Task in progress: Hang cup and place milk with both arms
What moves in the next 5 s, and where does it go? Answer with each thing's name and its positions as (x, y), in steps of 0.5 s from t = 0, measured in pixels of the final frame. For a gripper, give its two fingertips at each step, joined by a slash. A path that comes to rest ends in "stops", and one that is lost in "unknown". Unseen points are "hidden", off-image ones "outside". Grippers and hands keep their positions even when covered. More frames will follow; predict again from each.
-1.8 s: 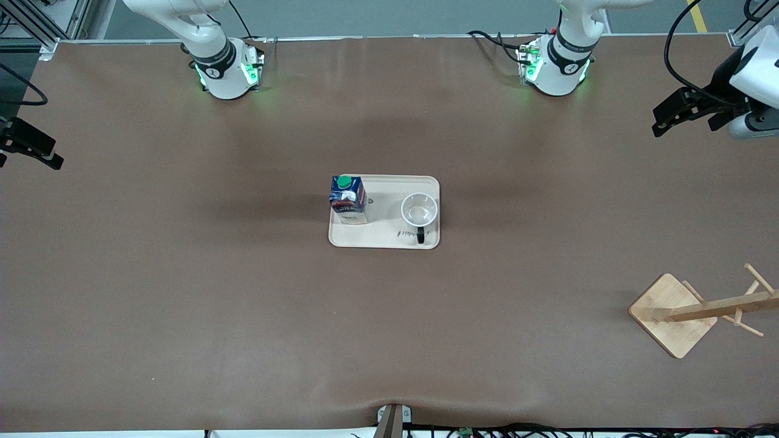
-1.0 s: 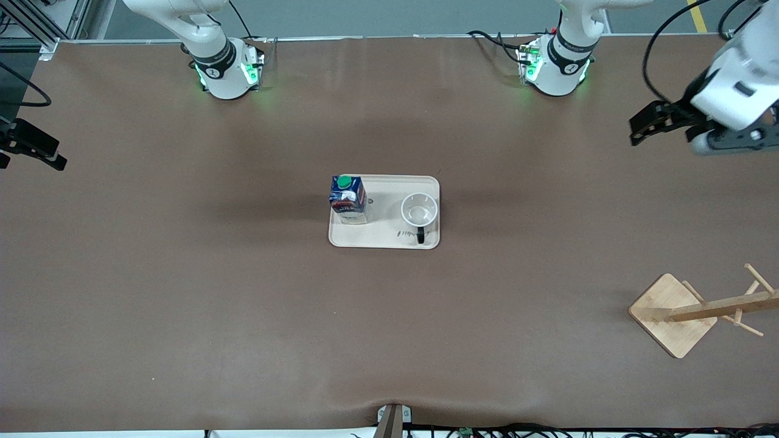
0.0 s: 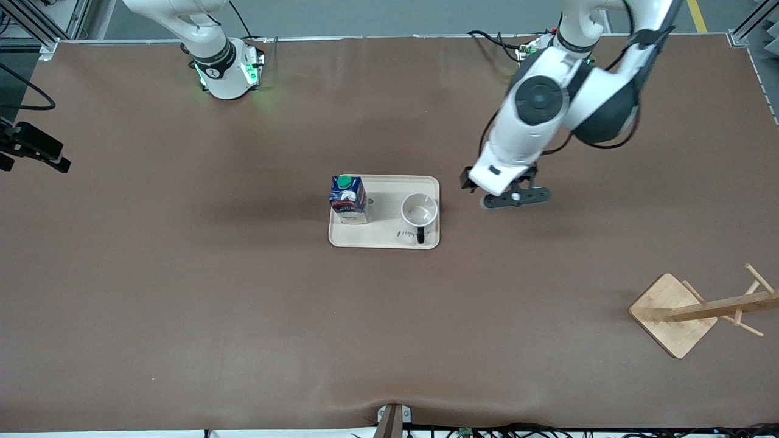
blue milk carton: (348, 198) (348, 198) (348, 198) (348, 198) (348, 198) (348, 198) (348, 198) (348, 198) (348, 199) (350, 203) (310, 219)
white smiley mug with black handle: (420, 214) (420, 214) (420, 214) (421, 214) (428, 226) (472, 242) (545, 251) (625, 246) (687, 232) (715, 229) (731, 231)
robot's left gripper: (473, 188)/(511, 183) (433, 199)/(466, 191) (421, 203)/(451, 197) (431, 208)/(439, 206) (441, 222)/(443, 222) (477, 235)/(479, 235) (566, 246)/(569, 245) (647, 247)/(649, 247) (711, 232)/(713, 232) (743, 226)/(745, 226) (747, 232)/(750, 233)
robot's right gripper: (14, 166)/(66, 168) (30, 175)/(82, 176) (38, 194)/(89, 195) (48, 204)/(97, 205) (87, 218)/(129, 218) (151, 221)/(187, 219) (251, 205)/(290, 202) (312, 186)/(349, 185) (326, 193)/(361, 195) (332, 194)/(356, 198) (298, 204)/(321, 213)

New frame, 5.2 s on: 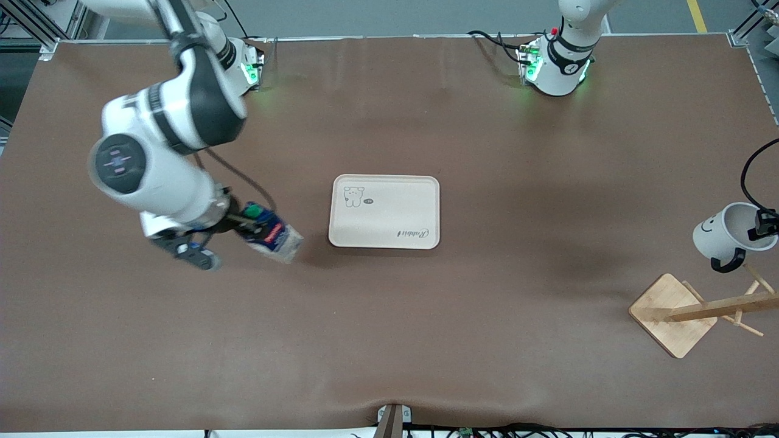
blue milk carton: (270, 232) (172, 247) (157, 241) (149, 236) stops
white smiley mug with black handle: (733, 235) (740, 240) (747, 249) (751, 257) (743, 268) (733, 279) (733, 277) (730, 281) stops
robot's left gripper: (753, 235)/(755, 236) (761, 240)/(764, 240) (769, 250)/(771, 250) (775, 260)/(778, 260) (767, 261)/outside (756, 249)/outside (722, 213)/(772, 207) (725, 172)/outside (721, 145)/(778, 143) (709, 130)/(764, 128) (704, 126)/(759, 124)
robot's right gripper: (238, 225)/(258, 235) (133, 242)/(153, 248) (115, 239)/(134, 244) (113, 231)/(133, 235) (110, 243)/(132, 246) (102, 240)/(137, 245) (100, 242)/(136, 247) (86, 253)/(124, 256) (85, 220)/(125, 221) (62, 221)/(106, 222) (46, 227)/(96, 225)

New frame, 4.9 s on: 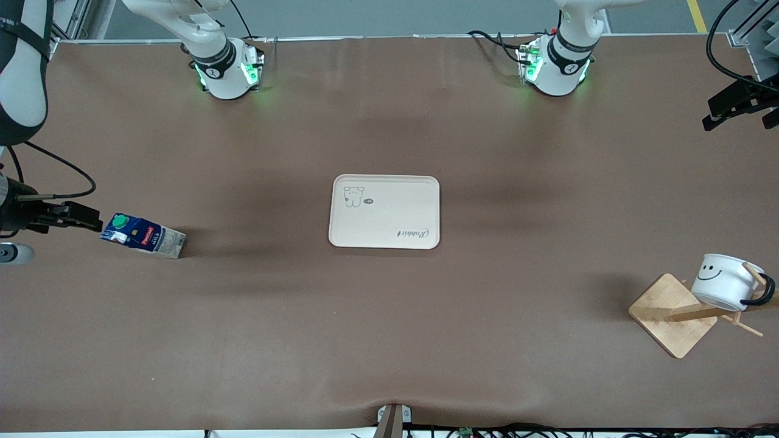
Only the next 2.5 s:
robot's left gripper: (707, 126)/(762, 124) (691, 127)/(746, 126) (682, 128)/(737, 128) (686, 139)/(740, 139) (677, 134)/(731, 134) (675, 142)/(729, 142)
robot's right gripper: (48, 228)/(98, 227) (43, 192)/(93, 189) outside/(53, 178) (7, 164)/(62, 161) (4, 157)/(60, 153) (9, 151)/(65, 149)

